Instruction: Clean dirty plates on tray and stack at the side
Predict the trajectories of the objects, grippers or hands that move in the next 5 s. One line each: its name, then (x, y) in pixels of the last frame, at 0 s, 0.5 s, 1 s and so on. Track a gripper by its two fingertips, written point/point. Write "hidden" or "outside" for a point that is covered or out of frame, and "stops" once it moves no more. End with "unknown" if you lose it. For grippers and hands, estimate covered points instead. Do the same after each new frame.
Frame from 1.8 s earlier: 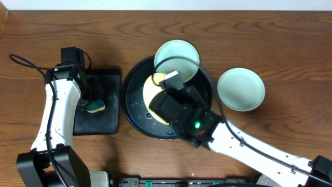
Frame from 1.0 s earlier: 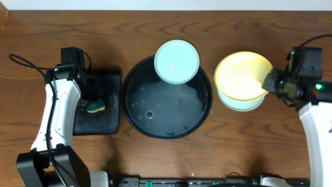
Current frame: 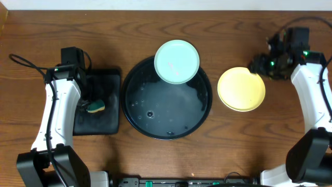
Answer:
mint green plate: (177, 62) (177, 64) (176, 66) (175, 70) (173, 80) (171, 91) (170, 94) (170, 94) stops
green and yellow sponge: (95, 104) (95, 104) (95, 104) (97, 103) (110, 96) (123, 89) (137, 87) (147, 92) (158, 97) (170, 100) (165, 99)
robot's left gripper: (93, 97)/(94, 97) (93, 96)/(94, 96) (93, 96)/(94, 96) (93, 96)/(94, 96) (94, 92)/(95, 92) (113, 84)/(115, 83) (139, 79)/(140, 79) (145, 80)/(147, 80) (159, 93)/(160, 93) (174, 98)/(175, 98) (157, 96)/(158, 96)
robot's right gripper: (250, 67)/(262, 71) (199, 38)/(214, 36) (195, 55)/(198, 54) (198, 66)/(198, 66) (188, 83)/(188, 83) (184, 87)/(192, 85) (189, 81)/(191, 81) (189, 86)/(189, 86) (187, 86)/(187, 86) stops

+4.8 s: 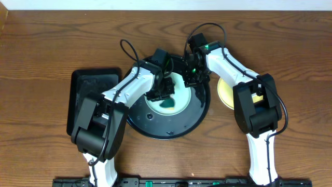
mint green plate: (168, 94) (166, 92) (164, 91) (164, 91) (164, 90) (164, 90) (169, 82) (169, 76) (164, 74) (159, 73) (177, 74)
green and yellow sponge: (167, 101) (163, 95) (160, 96) (149, 101) (126, 99) (102, 97) (95, 102) stops
robot's left gripper: (168, 98)/(169, 98) (153, 93)/(154, 93) (169, 97)/(170, 97) (151, 92)/(153, 92) (164, 93)/(165, 93) (107, 80)/(108, 79) (94, 100)/(95, 100) stops
robot's right gripper: (187, 86)/(187, 86) (185, 87)/(185, 87) (185, 87)/(185, 87) (185, 87)/(185, 87) (185, 87)/(185, 87) (184, 87)/(184, 87) (190, 69)/(190, 69) (186, 63)/(186, 63) (185, 57)/(185, 57) (182, 68)/(182, 68) (194, 70)/(194, 70)

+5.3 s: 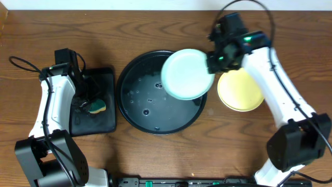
mint green plate: (188, 74) (229, 72) (234, 79) (240, 86) (242, 89) stops
green and yellow sponge: (96, 104) (96, 104) (96, 104) (96, 104) (96, 104) (96, 103) (96, 103) (95, 102) (96, 98) stops
round black tray: (161, 92) (161, 92) (161, 92) (161, 92) (161, 92) (161, 92) (161, 92) (162, 93) (165, 99) stops
robot's left gripper: (94, 98)/(96, 97) (94, 98)/(96, 97) (94, 98)/(95, 97) (94, 97)/(95, 97) (94, 97)/(95, 96) (94, 97)/(95, 96) (94, 97)/(95, 96) (94, 95)/(95, 94) (95, 92)/(96, 91) (97, 90)/(99, 89) (94, 88)/(95, 87)
robot's right gripper: (212, 66)/(212, 66) (255, 72)/(255, 72) (264, 87)/(264, 87) (255, 80)/(263, 82) (200, 66)/(210, 65) (200, 75)/(207, 73) (202, 81)/(207, 81) (206, 85)/(206, 85) (210, 90)/(210, 90) (204, 78)/(215, 75) (201, 67)/(215, 64)

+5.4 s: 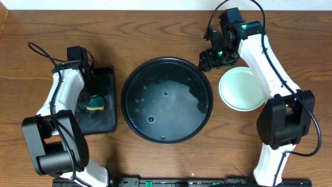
robot's left gripper: (87, 96)/(103, 92) (75, 84)/(95, 78) (75, 85)/(95, 78) (75, 85)/(95, 78) (75, 85)/(95, 78) (75, 85)/(95, 78) (75, 85)/(95, 78) (75, 85)/(95, 78) (75, 85)/(95, 78) (82, 72)/(106, 71) (94, 96)/(117, 100)
robot's right gripper: (200, 67)/(215, 64) (206, 53)/(231, 45) (225, 56)/(257, 43) (240, 97)/(274, 84) (264, 70)/(302, 67) (254, 98)/(286, 95) (240, 108)/(269, 103) stops

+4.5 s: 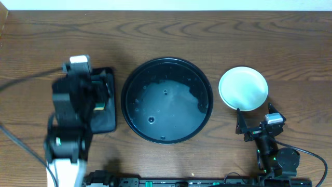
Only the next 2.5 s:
robot's left gripper: (83, 73)/(107, 73) (94, 97)/(117, 101) (97, 105)/(119, 109) stops

